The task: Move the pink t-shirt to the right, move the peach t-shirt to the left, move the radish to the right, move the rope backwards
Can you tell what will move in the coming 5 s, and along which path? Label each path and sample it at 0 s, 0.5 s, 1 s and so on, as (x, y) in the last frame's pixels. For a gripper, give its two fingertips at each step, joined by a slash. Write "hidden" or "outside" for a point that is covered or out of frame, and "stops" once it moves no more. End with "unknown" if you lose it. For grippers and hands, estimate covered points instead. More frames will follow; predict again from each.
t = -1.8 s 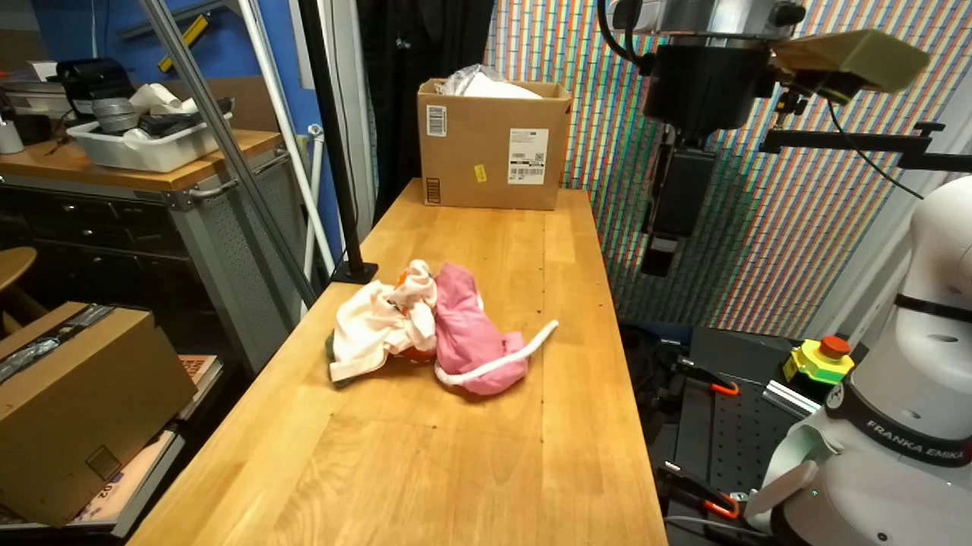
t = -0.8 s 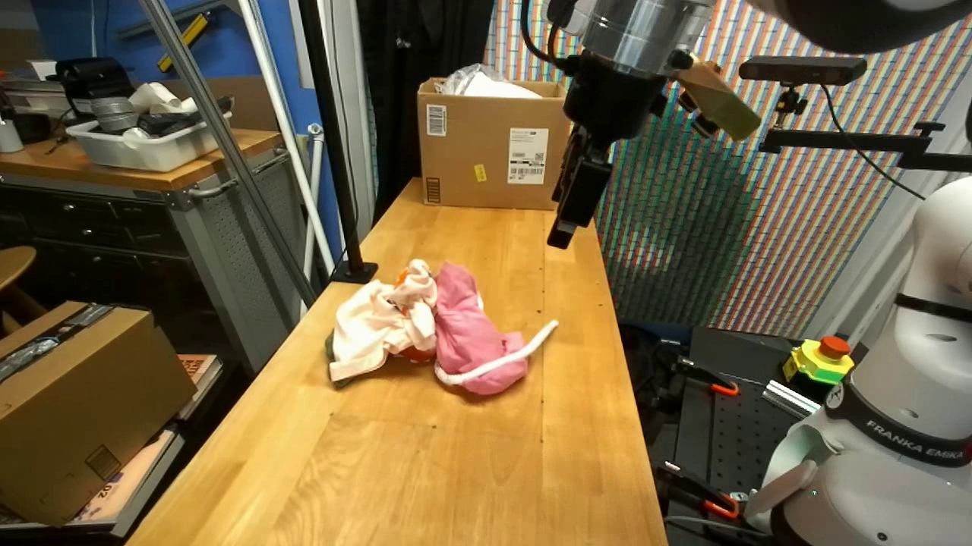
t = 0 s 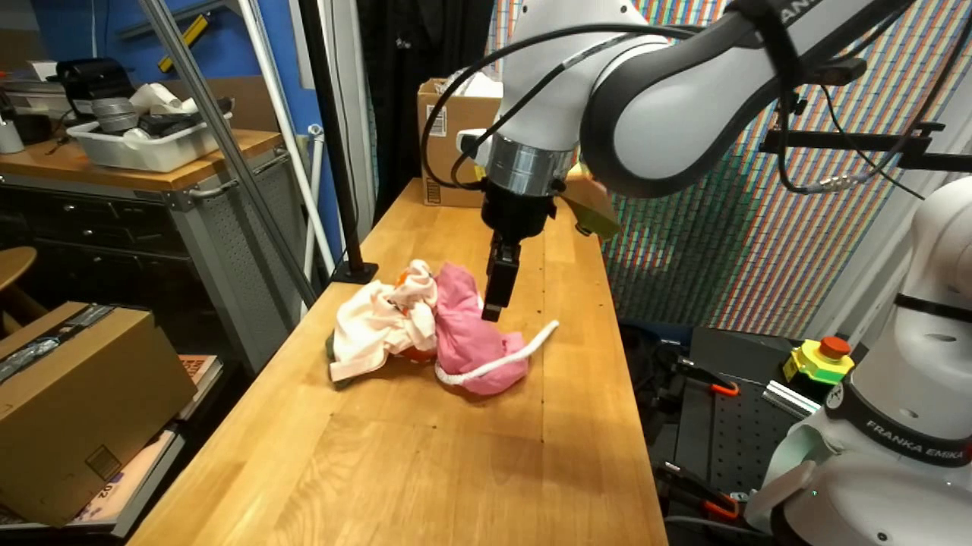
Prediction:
pink t-shirt: (474, 334) (474, 334) (474, 334) (474, 336) (474, 339) (475, 338) (468, 317) (454, 234) (460, 156) (484, 126) (516, 108)
gripper: (493, 276)/(489, 316) (471, 302)/(466, 343) (472, 310)/(464, 352) (474, 313)/(466, 355) (474, 316)/(466, 351) (473, 325)/(469, 336) (466, 305)/(464, 309) (453, 203)/(450, 208) (468, 126)/(464, 130) (498, 96)/(493, 100) (535, 75)/(531, 78)

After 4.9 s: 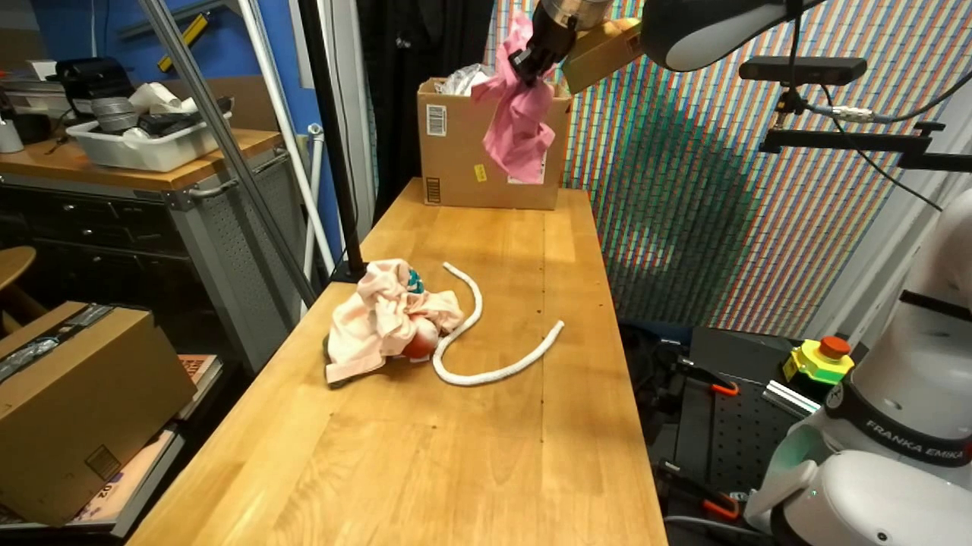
pink t-shirt: (515, 106) (521, 120) (525, 133) (523, 139) (517, 224) (516, 237) stops
gripper: (531, 77)/(526, 80) (549, 85)/(545, 86) (541, 106)/(537, 107) (540, 106)/(536, 106) (540, 124)/(525, 125) (550, 142)/(515, 153) (503, 192)/(465, 209) (452, 254)/(421, 283) (419, 280)/(397, 316) (398, 267)/(373, 302) (398, 266)/(373, 300)

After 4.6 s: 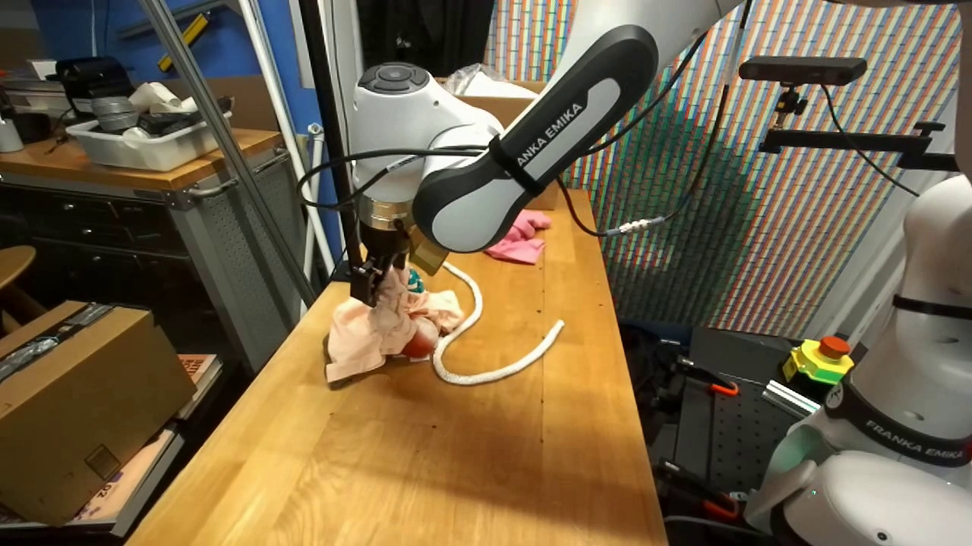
gripper: (397, 267)/(371, 302) (398, 267)/(375, 299) (385, 274)/(376, 286) (366, 244)/(359, 251) (373, 217)/(366, 225) (404, 244)/(390, 266) (409, 253)/(391, 290) (388, 271)/(371, 309) (386, 288)/(371, 325) (392, 299)/(380, 329) (385, 307)/(381, 317)

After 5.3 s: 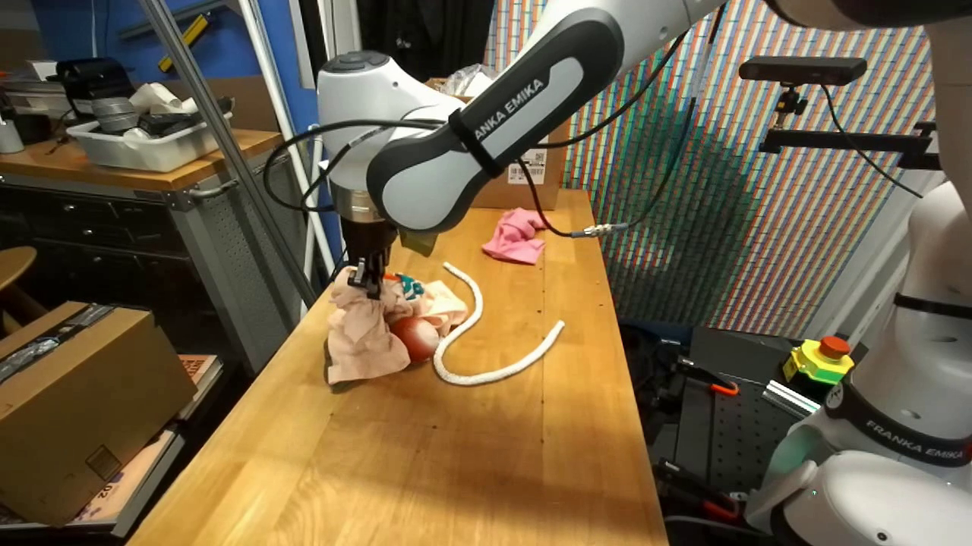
peach t-shirt: (384, 320) (388, 297) (419, 309) (473, 339) (533, 420) (530, 455) (520, 478) (515, 484) stops
gripper: (376, 292)/(375, 295) (387, 233)/(385, 237) (418, 227)/(418, 230) (474, 245)/(475, 246) (521, 332)/(523, 331) (519, 392)/(520, 390) (502, 413)/(504, 407) (492, 404)/(497, 389) (472, 378)/(477, 390) (440, 352)/(445, 384) (418, 319)/(418, 361)

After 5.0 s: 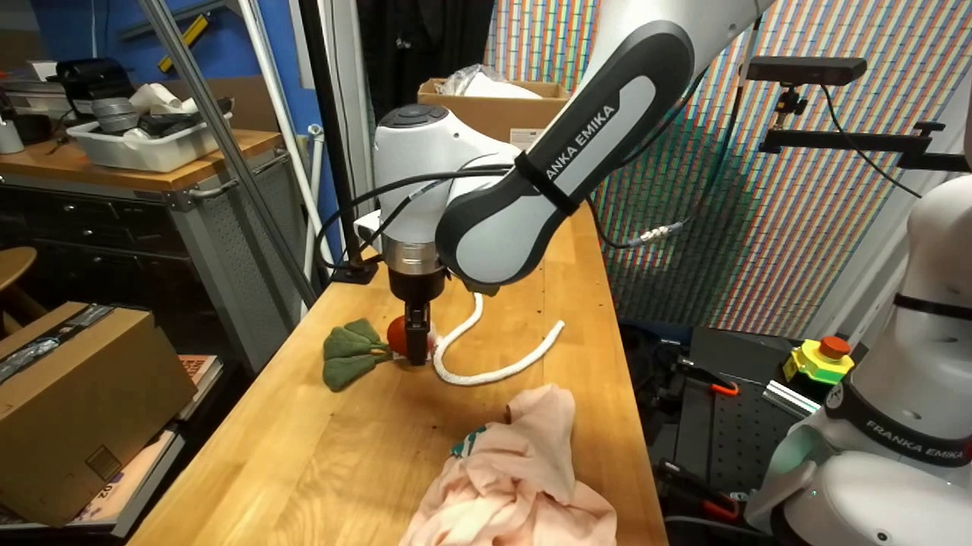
plush radish with green leaves: (380, 347) (381, 349) (381, 349) (380, 347) (378, 348) (376, 349) (375, 348) (375, 330) (375, 278) (376, 203) (390, 171)
gripper: (418, 319)/(418, 361) (410, 295)/(405, 343) (417, 300)/(411, 347) (427, 301)/(418, 345) (421, 309)/(411, 351) (411, 317)/(403, 357) (413, 323)/(408, 345) (411, 324)/(409, 330) (398, 254)/(396, 260) (399, 182)/(395, 187) (414, 158)/(409, 163)

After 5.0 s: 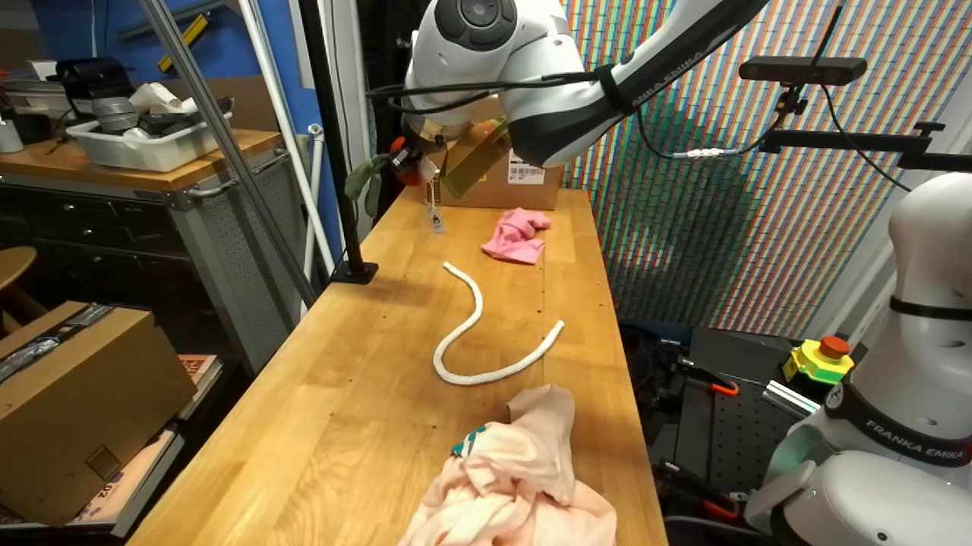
plush radish with green leaves: (390, 171) (395, 164) (400, 160) (406, 163) (406, 168) (404, 178) (421, 217) (427, 229) stops
gripper: (414, 158)/(409, 163) (420, 144)/(414, 148) (415, 158)/(410, 161) (418, 153)/(413, 156) (415, 153)/(410, 156) (415, 151)/(404, 156) (434, 147)/(404, 162) (415, 178)/(378, 194) (411, 222)/(371, 238) (435, 266)/(396, 284) (449, 307)/(410, 328)

